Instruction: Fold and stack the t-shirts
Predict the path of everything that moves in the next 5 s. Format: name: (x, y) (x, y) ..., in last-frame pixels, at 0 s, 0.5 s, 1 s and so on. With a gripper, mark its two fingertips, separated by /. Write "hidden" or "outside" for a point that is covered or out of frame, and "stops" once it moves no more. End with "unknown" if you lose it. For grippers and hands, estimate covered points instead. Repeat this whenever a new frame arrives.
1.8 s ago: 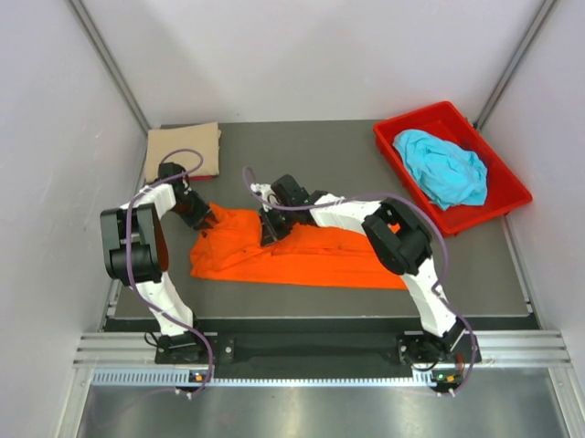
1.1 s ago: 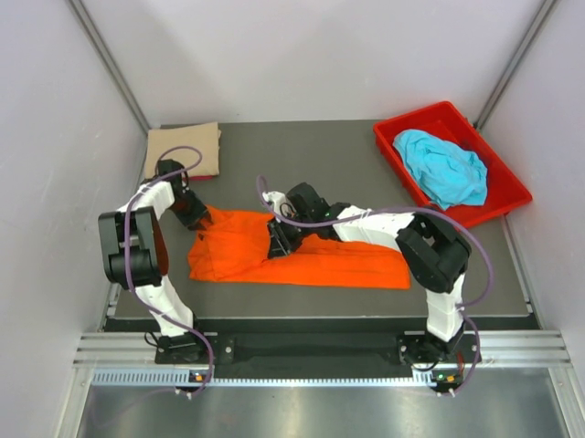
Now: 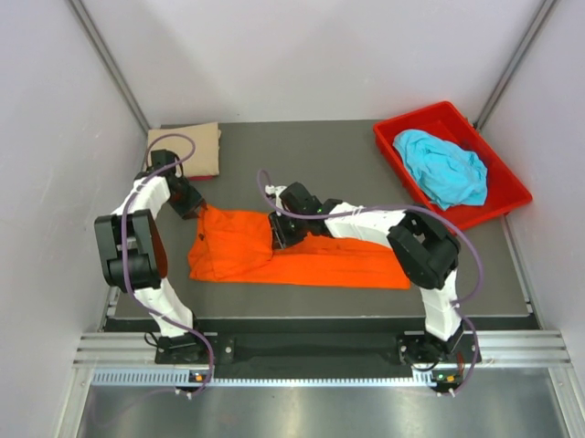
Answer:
orange t-shirt: (300, 248) (300, 248) (301, 248) (304, 247) (304, 247) (305, 247) (308, 243) (312, 239) (321, 221) (327, 207) (326, 206)
robot's left gripper: (198, 216)/(206, 209) (199, 219)/(203, 216) (200, 218)/(204, 214) (182, 204)/(190, 198) (226, 233)/(234, 228) (236, 233)/(243, 229) (246, 214)/(254, 210) (253, 202)/(260, 198) (271, 173)/(278, 168) (297, 147)/(304, 143) (289, 151)/(298, 147)
robot's right gripper: (273, 248)/(278, 246) (312, 220)/(317, 219) (339, 216)/(343, 216) (351, 217)/(359, 218) (348, 205)/(370, 208) (350, 204)/(381, 208) (354, 203)/(385, 208) (352, 201)/(383, 206) (352, 197)/(383, 203) (354, 193)/(385, 198) (364, 196)/(397, 202)

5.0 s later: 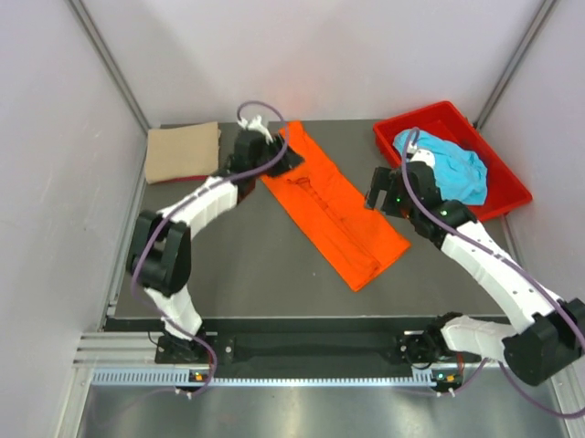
orange t-shirt: (326, 206) (326, 206) (326, 206) (326, 206) (323, 211) (312, 221) (308, 226) stops
robot's left gripper: (295, 166)/(304, 161) (328, 277)/(338, 275) (338, 280)/(347, 277) (350, 281)/(356, 278) (346, 288)/(346, 288) (300, 306)/(300, 306) (272, 310)/(282, 309) (264, 300)/(277, 297) (272, 321)/(285, 316) (277, 326)/(287, 322) (276, 320)/(288, 313)
robot's right gripper: (369, 196)/(401, 203) (392, 204)/(427, 213) (398, 206)/(433, 217) (402, 205)/(437, 217) (397, 209)/(431, 219) (376, 268)/(399, 272) (360, 288)/(375, 291) (352, 297)/(358, 298) (346, 296)/(360, 298) (358, 298)/(363, 299) (359, 298)/(363, 299)

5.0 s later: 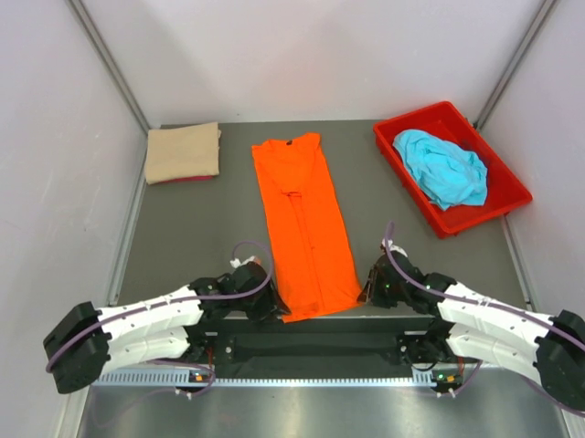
orange t-shirt: (307, 226) (307, 226) (307, 230) (307, 233) (305, 223) (304, 205) (304, 200) stops
robot's left gripper: (277, 319)/(289, 313) (278, 321)/(286, 316) (281, 315)/(281, 315) (272, 319)/(272, 319) (276, 303)/(276, 303) (275, 229)/(275, 229) (272, 211)/(272, 211) (272, 205)/(272, 205) stops
robot's right gripper: (359, 299)/(364, 299) (360, 300)/(364, 300) (363, 307)/(363, 307) (353, 319)/(353, 319) (350, 289)/(350, 289) (337, 229)/(337, 229) (332, 201)/(332, 201) (333, 195)/(333, 195) (334, 195)/(334, 195) (335, 191)/(335, 191) (333, 190)/(333, 190)

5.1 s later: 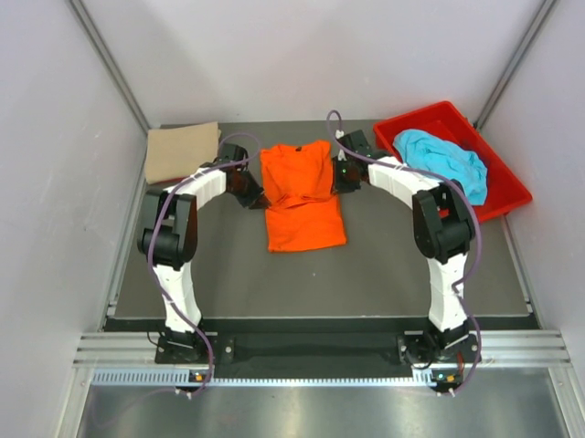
robot's left gripper: (268, 206)/(270, 204) (265, 202)/(265, 201) (274, 214)/(274, 214) (274, 201)/(274, 201) (265, 178)/(265, 178) (276, 202)/(276, 202) (275, 198)/(275, 198) (265, 193)/(268, 192) (259, 233)/(267, 230) (265, 250)/(272, 247) (267, 253)/(267, 253)
robot's right gripper: (333, 192)/(334, 192) (336, 186)/(337, 186) (314, 203)/(314, 203) (311, 203)/(311, 203) (307, 188)/(307, 188) (310, 193)/(310, 193) (308, 190)/(308, 190) (318, 185)/(321, 186) (335, 220)/(345, 220) (342, 233)/(351, 233) (349, 246)/(349, 246)

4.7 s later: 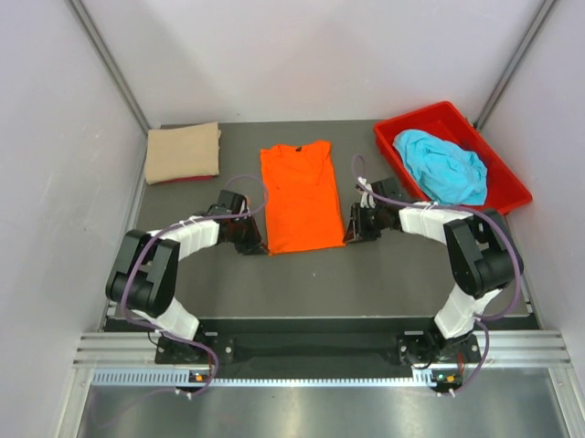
robot's left gripper: (268, 251)/(268, 251) (263, 257)/(263, 257) (267, 246)/(267, 246) (272, 248)/(272, 248) (271, 247)/(271, 247) (272, 248)/(272, 248) (271, 231)/(271, 231) (267, 250)/(267, 250) (268, 243)/(274, 240) (266, 261)/(274, 256) (269, 258)/(274, 254)
robot's right gripper: (345, 240)/(349, 240) (353, 254)/(354, 254) (340, 215)/(342, 215) (334, 212)/(334, 212) (331, 195)/(331, 195) (335, 192)/(335, 192) (338, 197)/(338, 197) (339, 213)/(339, 213) (342, 221)/(351, 224) (339, 242)/(349, 247) (344, 241)/(349, 244)

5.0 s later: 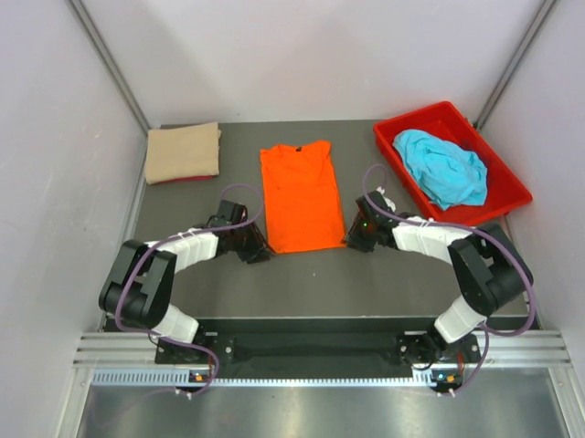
orange t-shirt: (303, 197) (304, 203) (306, 218) (306, 218) (306, 218) (308, 223) (308, 214) (309, 204) (309, 194) (308, 189) (306, 186)
robot's left gripper: (269, 258)/(274, 254) (268, 259)/(268, 259) (263, 277)/(265, 276) (260, 282)/(270, 276) (268, 276)/(268, 276) (271, 280)/(271, 280) (270, 263)/(270, 263) (268, 214)/(268, 214) (273, 166)/(273, 166) (270, 163)/(270, 163) (268, 156)/(268, 156)
robot's right gripper: (344, 241)/(349, 244) (347, 249)/(347, 249) (348, 269)/(348, 269) (342, 270)/(352, 276) (347, 273)/(347, 273) (350, 276)/(350, 276) (354, 263)/(354, 263) (356, 214)/(356, 214) (348, 168)/(348, 168) (339, 158)/(339, 158) (338, 153)/(338, 153)

